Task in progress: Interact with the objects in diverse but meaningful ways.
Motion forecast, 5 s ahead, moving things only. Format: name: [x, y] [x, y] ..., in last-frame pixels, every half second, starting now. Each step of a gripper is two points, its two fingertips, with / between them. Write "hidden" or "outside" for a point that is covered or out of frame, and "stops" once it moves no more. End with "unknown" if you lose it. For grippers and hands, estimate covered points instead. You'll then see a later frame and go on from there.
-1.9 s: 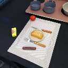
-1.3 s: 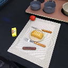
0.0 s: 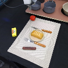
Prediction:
red toy bell pepper: [33, 18] [33, 18] [33, 18] [33, 18] [34, 17] [36, 16] [38, 15] [42, 17] [44, 19] [45, 22] [45, 23]
gripper: [32, 7]/[33, 5] [33, 11]/[34, 9] [33, 15]/[34, 13] [32, 18]/[33, 16] [33, 20]/[34, 18] [34, 20]/[35, 19] [39, 16]/[40, 15] [42, 17]/[43, 16] [46, 21]/[47, 19] [46, 24]/[47, 22] [44, 25]/[46, 23]

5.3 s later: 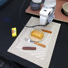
golden toy bread loaf: [37, 35] [37, 35] [37, 35] [37, 35] [37, 35] [37, 35] [37, 35] [37, 35] [38, 34] [41, 31] [44, 28]
gripper: [47, 23]/[48, 22] [51, 17]/[53, 16] [49, 21]/[51, 19] [44, 28]/[46, 26] [42, 30]/[44, 28] [41, 32]/[42, 30] [40, 35]/[41, 32] [40, 35]/[41, 33] [40, 36]/[41, 33] [42, 35]/[43, 33] [48, 28]/[48, 25]

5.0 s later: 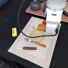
golden toy bread loaf: [44, 28] [42, 25] [39, 23] [35, 20] [35, 17] [35, 17] [35, 17] [33, 20] [33, 22] [33, 23] [33, 23]
gripper: [48, 28]/[48, 25] [47, 25]/[47, 22] [44, 24]/[43, 21] [39, 21]/[39, 18] [39, 17]/[38, 15] [41, 16]/[40, 13] [39, 18]/[38, 15] [37, 20]/[36, 17] [36, 22]/[36, 20] [39, 17]/[38, 15] [38, 15]/[37, 13]

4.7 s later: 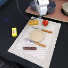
gripper: [40, 14]/[39, 12] [36, 17]/[36, 15] [29, 23]/[29, 20] [20, 28]/[21, 25] [13, 30]/[15, 28] [11, 31]/[14, 29] [11, 30]/[15, 29] [10, 31]/[14, 30] [9, 32]/[13, 32] [10, 32]/[13, 31] [11, 32]/[14, 31]

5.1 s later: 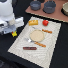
yellow butter packet: [14, 32] [15, 26] [18, 24] [20, 26] [23, 27] [24, 29] [25, 31] [25, 31] stops
gripper: [12, 31]/[15, 30] [13, 25]/[16, 24] [16, 23]/[19, 22] [20, 24]/[23, 23] [22, 26]/[25, 25] [22, 28]/[24, 27] [22, 30]/[25, 29] [23, 30]/[25, 29] [25, 26]/[28, 24] [29, 18]/[32, 16] [31, 18]/[33, 17]

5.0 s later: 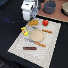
golden toy bread loaf: [33, 23] [33, 23] [33, 23] [33, 23] [33, 23] [34, 23] [34, 22] [36, 18] [34, 21] [28, 27] [24, 33]
gripper: [31, 18]/[33, 17] [33, 19]/[33, 17] [34, 20]/[34, 18] [34, 22]/[35, 20] [34, 23]/[35, 21] [35, 23]/[35, 21] [35, 22]/[36, 20] [37, 18]/[37, 16] [34, 21]/[35, 19] [29, 28]/[30, 25] [23, 33]/[25, 31]

